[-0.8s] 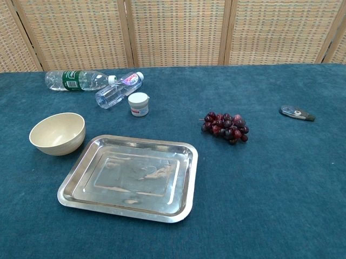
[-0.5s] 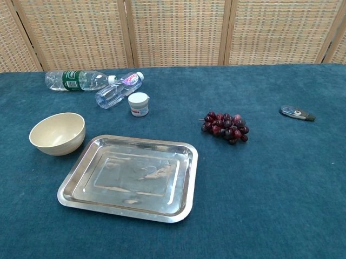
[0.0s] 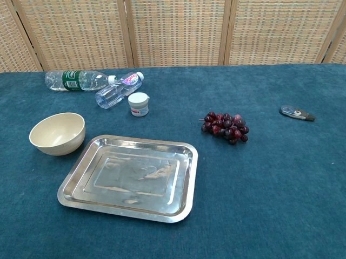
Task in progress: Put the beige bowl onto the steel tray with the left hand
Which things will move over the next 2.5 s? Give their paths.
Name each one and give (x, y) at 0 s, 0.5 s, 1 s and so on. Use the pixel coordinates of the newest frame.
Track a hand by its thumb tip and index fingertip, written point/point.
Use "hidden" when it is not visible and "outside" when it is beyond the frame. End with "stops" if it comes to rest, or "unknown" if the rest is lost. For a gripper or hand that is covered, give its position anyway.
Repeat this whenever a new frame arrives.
beige bowl: (58, 134) (58, 134) (58, 132) (63, 118) (94, 129) (114, 157)
silver and black robot hand: outside (24, 158)/(37, 137) (37, 150)/(42, 141) (45, 132)/(47, 127) (70, 143)/(73, 139) (84, 184)/(107, 157)

